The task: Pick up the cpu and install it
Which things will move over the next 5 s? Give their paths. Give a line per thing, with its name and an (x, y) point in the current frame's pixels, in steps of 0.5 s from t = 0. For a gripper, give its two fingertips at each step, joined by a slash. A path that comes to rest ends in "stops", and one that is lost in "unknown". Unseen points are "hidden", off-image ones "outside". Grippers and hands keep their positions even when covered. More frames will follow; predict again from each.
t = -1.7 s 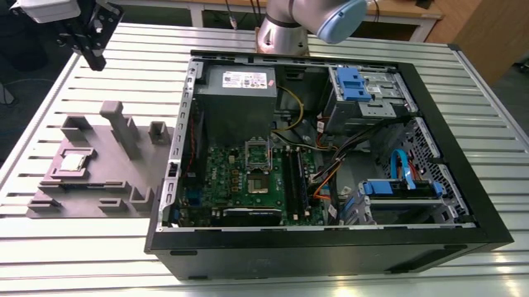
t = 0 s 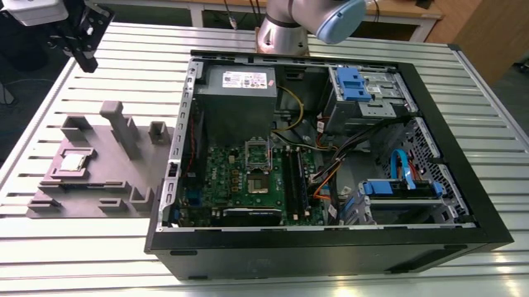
gripper: (92, 76)/(92, 76) (91, 77)/(91, 77) (89, 79)/(89, 79) (86, 83)/(85, 83) (81, 86)/(81, 86) (76, 89)/(76, 89) (72, 93)/(72, 93) (70, 99)/(70, 99) (69, 104)/(69, 104) (68, 107)/(68, 107) (67, 110)/(66, 110)

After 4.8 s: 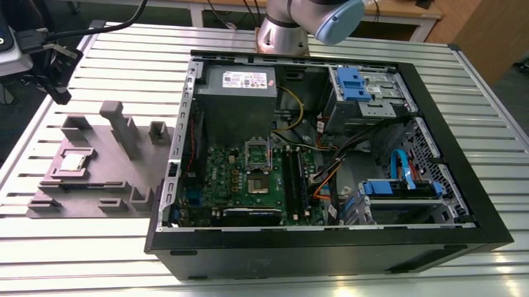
gripper: (67, 109)/(67, 109) (66, 112)/(66, 112) (65, 115)/(65, 115) (65, 117)/(65, 117) (66, 118)/(65, 118) (66, 118)/(65, 118) (66, 118)/(65, 118) (66, 121)/(66, 121) (66, 125)/(66, 125) (66, 129)/(66, 129) (65, 135)/(65, 135)

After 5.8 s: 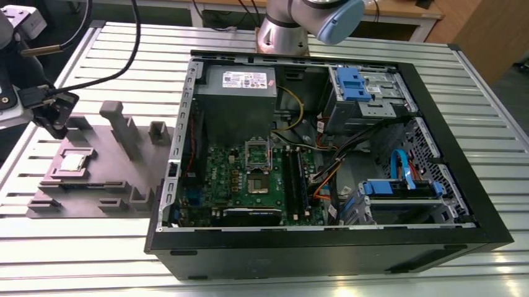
gripper: (65, 143)/(65, 143) (66, 148)/(66, 148) (67, 150)/(67, 150) (68, 153)/(68, 153) (69, 156)/(69, 156) (69, 159)/(69, 159) (70, 161)/(70, 161) (71, 162)/(71, 162) (72, 162)/(72, 162) stops

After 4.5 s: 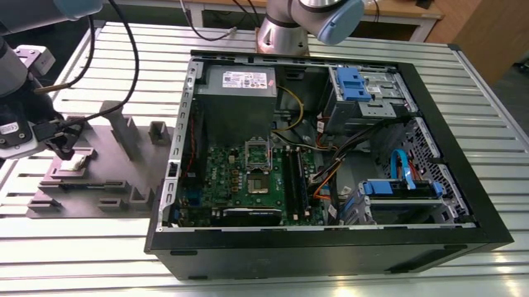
gripper: (73, 164)/(73, 164) (73, 165)/(73, 165) (73, 165)/(73, 165) (78, 165)/(69, 165) (82, 165)/(64, 164) (85, 165)/(61, 164) (86, 166)/(62, 165) stops

